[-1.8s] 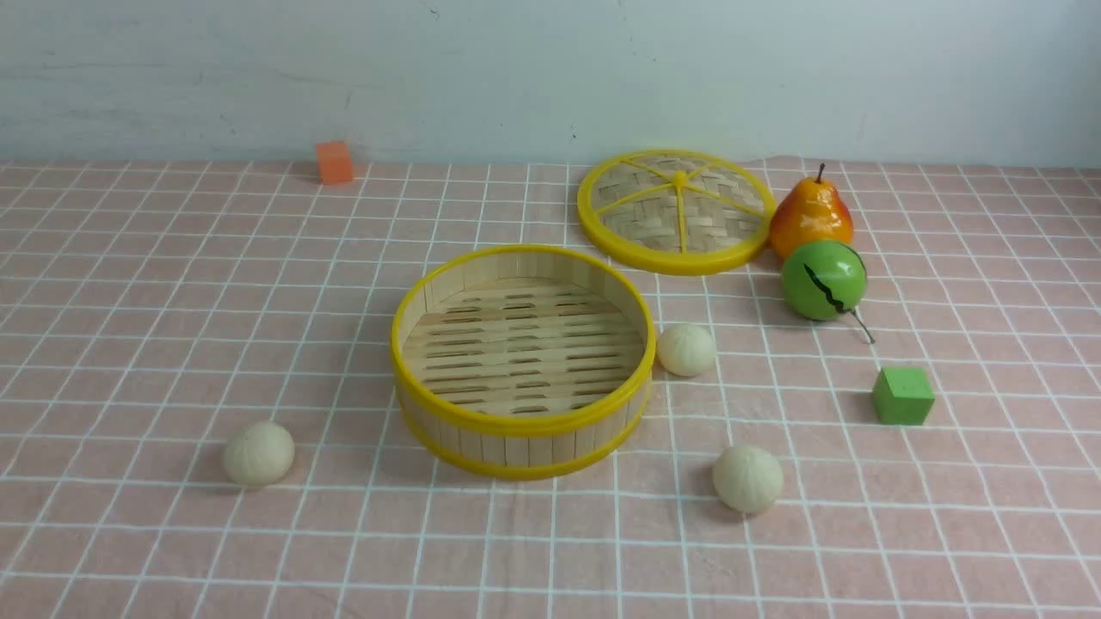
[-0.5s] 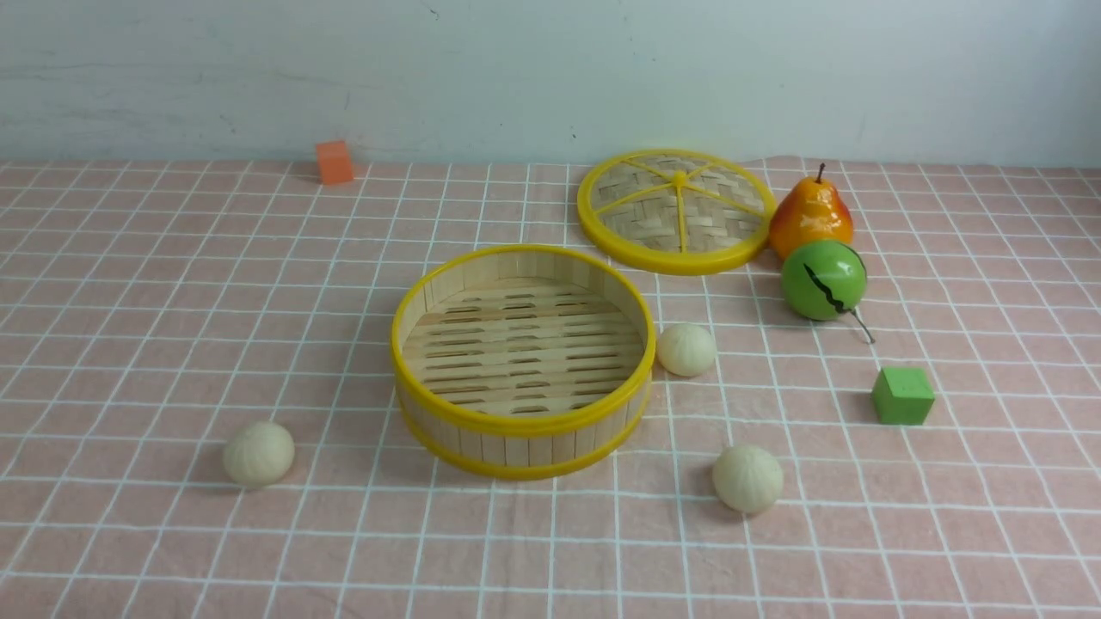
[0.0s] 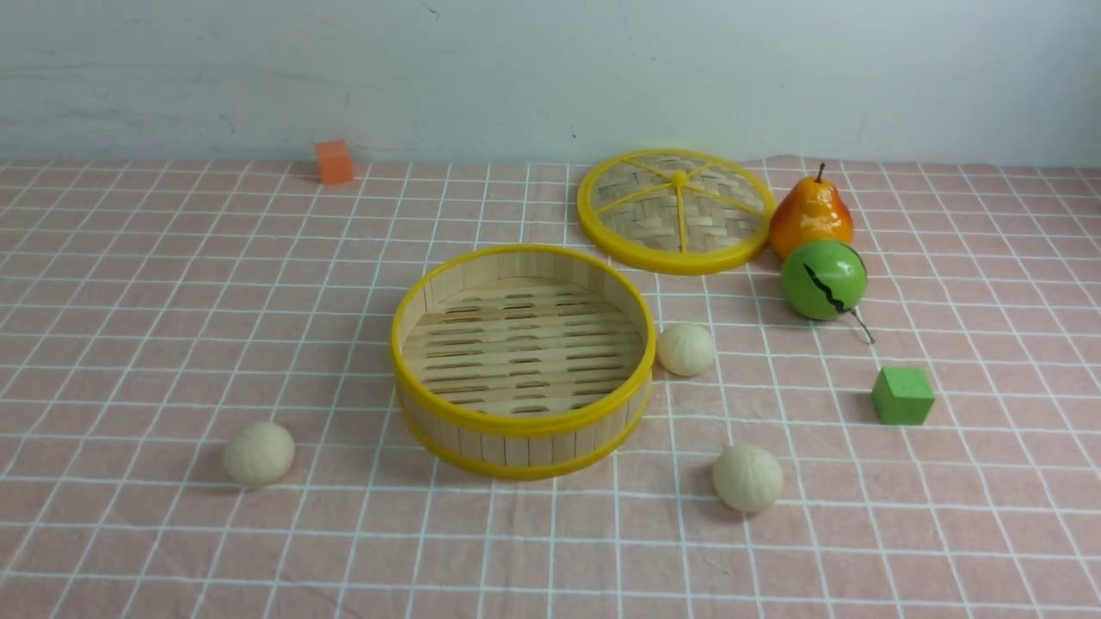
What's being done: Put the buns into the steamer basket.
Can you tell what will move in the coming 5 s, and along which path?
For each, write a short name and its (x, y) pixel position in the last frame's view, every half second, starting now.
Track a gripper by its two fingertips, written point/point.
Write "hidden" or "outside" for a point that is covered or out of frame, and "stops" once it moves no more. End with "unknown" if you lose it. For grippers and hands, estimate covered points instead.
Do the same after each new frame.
white bun: (258, 452) (258, 452) (258, 452) (271, 447) (334, 419) (397, 390) (447, 368) stops
white bun: (747, 478) (747, 478) (747, 478) (747, 478) (747, 478) (747, 478) (747, 478) (747, 480) (718, 465) (647, 423) (576, 381)
robot's left gripper: outside outside (182, 379)/(182, 379) (216, 409)/(273, 405) (240, 460)/(283, 453) (389, 276)/(391, 276) (429, 361)/(481, 363) (338, 272)/(427, 279) (34, 536)/(74, 533) (78, 558)/(109, 557) (76, 558)/(110, 557)
robot's right gripper: outside outside (1078, 575)/(1080, 575) (961, 589)/(964, 588) (951, 589)/(955, 587) (944, 573)/(948, 571) (937, 578)/(954, 572) (754, 471)/(799, 448) (745, 467)/(760, 459) (562, 279)/(565, 276) (516, 333)/(561, 289)

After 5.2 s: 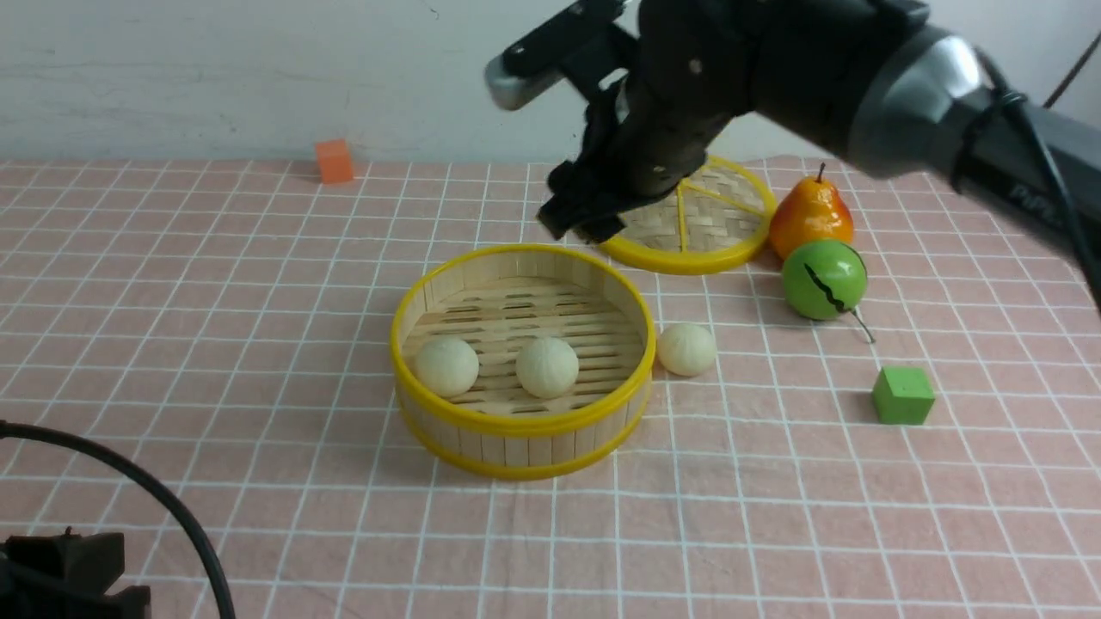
white bun: (686, 349) (686, 349) (685, 261) (628, 283) (572, 305) (561, 309) stops
robot's left gripper: (77, 556)/(111, 555) (79, 553)/(114, 552) (77, 548)/(115, 548) (77, 543)/(116, 543) (74, 541)/(117, 542) (73, 541)/(118, 542) (72, 541)/(119, 542) (70, 541)/(120, 542) (70, 541)/(121, 542) (70, 541)/(120, 542) outside
robot's right gripper: (576, 225)/(630, 185) (679, 331)/(730, 320) (680, 252)/(683, 251) (548, 315)/(573, 299) (652, 17)/outside (1001, 338)/(1001, 338) (970, 548)/(971, 547) outside outside stops

